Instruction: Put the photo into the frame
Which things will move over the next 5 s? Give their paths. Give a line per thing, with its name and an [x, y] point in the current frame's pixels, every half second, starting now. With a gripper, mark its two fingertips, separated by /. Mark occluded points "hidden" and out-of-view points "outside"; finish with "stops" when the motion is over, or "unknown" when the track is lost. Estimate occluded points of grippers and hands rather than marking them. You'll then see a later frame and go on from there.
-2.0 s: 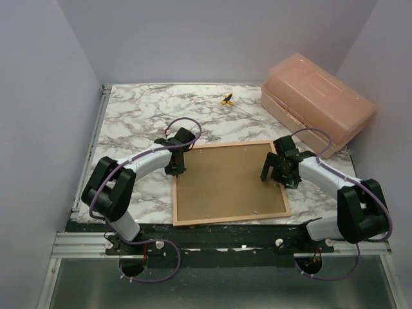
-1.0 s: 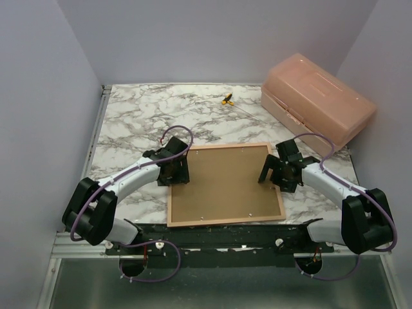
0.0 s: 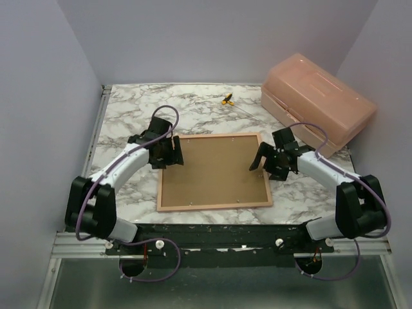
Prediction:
pink picture frame with photo: [213, 170] [208, 169] [203, 168] [198, 165] [194, 161] [189, 159] [185, 160] [180, 161] [177, 162] stops
robot's left gripper: [166, 166]/[182, 163] [174, 163]/[193, 164] [183, 172]/[200, 178] [190, 183]/[208, 195] [197, 185]/[213, 205] [190, 180]/[205, 200] [189, 179]/[196, 189] [186, 178]/[190, 186] [179, 175]/[185, 182] [178, 179]/[184, 186] [179, 180]/[184, 187]
robot's right gripper: [251, 169]/[269, 178] [250, 188]/[270, 195] [237, 194]/[255, 198] [247, 200]/[248, 200] [245, 188]/[246, 188] [244, 179]/[246, 180] [244, 179]/[246, 179] [237, 161]/[257, 164] [245, 161]/[261, 147] [246, 191]/[251, 161] [230, 180]/[233, 152]

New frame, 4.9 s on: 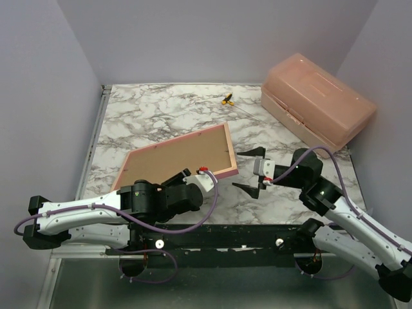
pink picture frame with photo: [176, 164] [176, 164] [164, 171] [164, 169] [167, 165] [178, 157] [189, 161] [192, 163] [192, 165] [192, 165] [188, 162]
robot's left gripper: [179, 180]/[184, 187] [179, 181]/[185, 188] [178, 170]/[190, 185] [176, 154]/[198, 175] [166, 151]/[190, 171] [189, 171]/[212, 185] [196, 181]/[218, 184] [178, 192]/[199, 190] [166, 197]/[187, 191] stops
robot's right gripper: [233, 183]/[236, 154] [223, 175]/[223, 158] [224, 175]/[223, 168] [225, 175]/[225, 168] [220, 160]/[221, 154] [227, 160]/[230, 158] [242, 168]/[246, 171] [242, 174]/[251, 179] [245, 170]/[259, 176] [241, 176]/[257, 182] [226, 175]/[243, 181]

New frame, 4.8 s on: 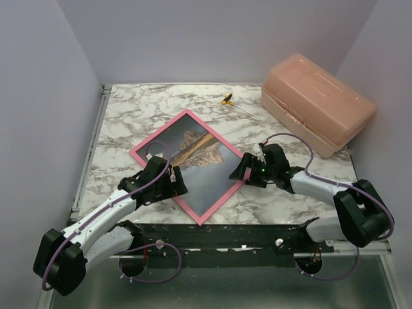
pink picture frame with photo: [192, 164] [186, 159] [185, 160] [190, 175] [208, 166] [208, 166] [207, 163] [204, 162] [203, 166] [205, 168] [205, 168]
robot's left gripper: [165, 196]/[186, 190] [163, 196]/[184, 191] [161, 197]/[182, 192] [157, 192]/[179, 187] [144, 187]/[165, 178] [144, 188]/[165, 179] [152, 188]/[171, 181] [173, 212]/[191, 207] [190, 221]/[209, 219] [183, 207]/[204, 207] [177, 190]/[198, 189]
robot's right gripper: [231, 177]/[246, 183] [223, 170]/[242, 174] [233, 169]/[237, 170] [244, 162]/[246, 162] [253, 154]/[274, 156] [249, 174]/[269, 178] [242, 166]/[260, 171] [233, 141]/[251, 143] [226, 134]/[245, 135] [242, 140]/[263, 144] [240, 180]/[256, 188]

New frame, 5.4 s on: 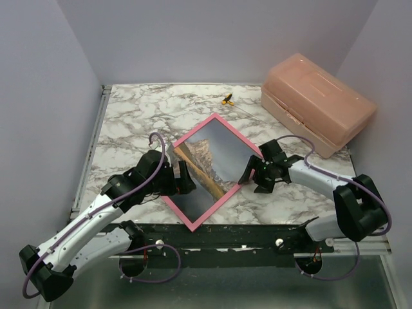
pink picture frame with photo: [205, 168] [205, 172] [207, 170] [210, 166] [210, 165] [213, 164] [216, 163] stops
robot's left gripper: [174, 187]/[195, 186] [169, 190]/[190, 189] [159, 191]/[181, 187] [159, 191]/[180, 185] [166, 191]/[185, 185] [176, 189]/[194, 183] [167, 180]/[187, 175] [136, 160]/[159, 157] [127, 156]/[152, 152] [129, 143]/[153, 143] [124, 143]/[148, 141]
robot's right gripper: [239, 182]/[254, 191] [240, 180]/[244, 182] [247, 162]/[251, 163] [245, 155]/[255, 155] [243, 167]/[254, 169] [245, 160]/[259, 165] [253, 155]/[272, 162] [276, 148]/[296, 155] [281, 162]/[303, 167] [281, 148]/[302, 153] [282, 140]/[303, 145]

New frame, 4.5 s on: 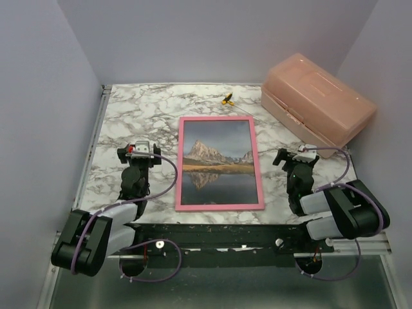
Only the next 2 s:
robot's right gripper: [281, 149]/[303, 153] [282, 141]/[303, 145] stops

